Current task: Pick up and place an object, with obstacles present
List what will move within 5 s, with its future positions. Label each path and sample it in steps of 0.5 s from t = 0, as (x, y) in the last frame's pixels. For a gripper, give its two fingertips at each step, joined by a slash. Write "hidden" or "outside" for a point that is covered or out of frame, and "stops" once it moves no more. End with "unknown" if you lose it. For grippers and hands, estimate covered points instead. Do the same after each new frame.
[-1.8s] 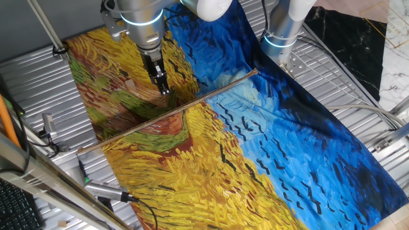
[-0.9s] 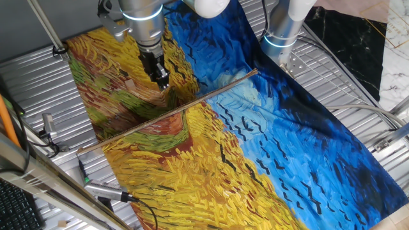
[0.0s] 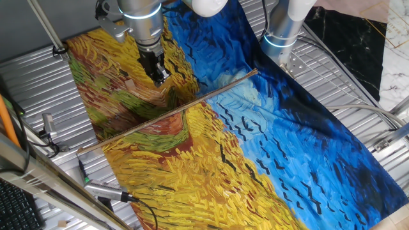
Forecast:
gripper: (158, 85)/(158, 85) (158, 84)/(158, 84) (158, 84)/(158, 84) (158, 84)/(158, 84) (158, 84)/(158, 84) (158, 84)/(158, 84) (158, 84)/(158, 84) (151, 76)/(151, 76) (142, 68)/(142, 68) (139, 63)/(139, 63) (139, 63)/(139, 63)

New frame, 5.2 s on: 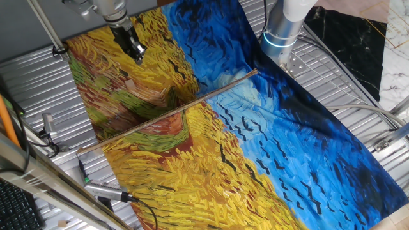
gripper: (139, 63)/(139, 63) (139, 63)/(139, 63) (137, 60)/(137, 60) (131, 56)/(131, 56) (125, 54)/(125, 54) (126, 52)/(126, 52) (126, 53)/(126, 53) (127, 53)/(127, 53) (127, 52)/(127, 52) (126, 53)/(126, 53) (122, 61)/(122, 61)

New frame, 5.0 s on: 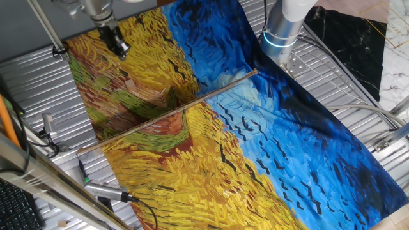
gripper: (120, 63)/(120, 63) (115, 66)/(115, 66) (114, 69)/(114, 69) (115, 68)/(115, 68) (115, 68)/(115, 68) (115, 68)/(114, 68) (117, 68)/(112, 68) (124, 71)/(108, 70) stops

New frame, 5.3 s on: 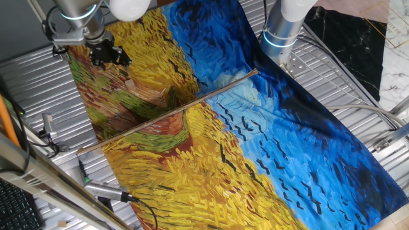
gripper: (126, 69)/(106, 70) (128, 71)/(108, 72) (133, 75)/(113, 75) (134, 79)/(114, 80) (135, 80)/(115, 81) (135, 80)/(115, 81) (135, 80)/(115, 81) (135, 80)/(115, 81) (134, 82)/(115, 83) stops

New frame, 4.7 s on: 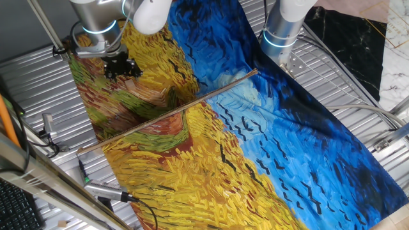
gripper: (137, 81)/(117, 82) (137, 83)/(118, 85) (137, 85)/(120, 87) (137, 85)/(123, 87) (137, 85)/(123, 87) (135, 86)/(126, 87) stops

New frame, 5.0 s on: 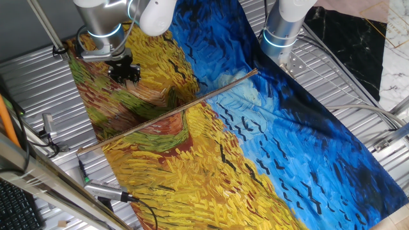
small wooden block: (130, 85) (129, 81) (125, 72) (121, 64) (121, 62) (121, 61) (121, 60) (121, 60) (121, 60) (130, 53) (139, 51)
gripper: (134, 86)/(128, 87) (133, 85)/(127, 86) (131, 75)/(124, 75) (125, 65)/(118, 66) (127, 60)/(120, 61) (126, 61)/(118, 61) (126, 61)/(119, 61) (126, 61)/(119, 61) (126, 61)/(119, 61) (131, 58)/(124, 58) (144, 52)/(136, 51)

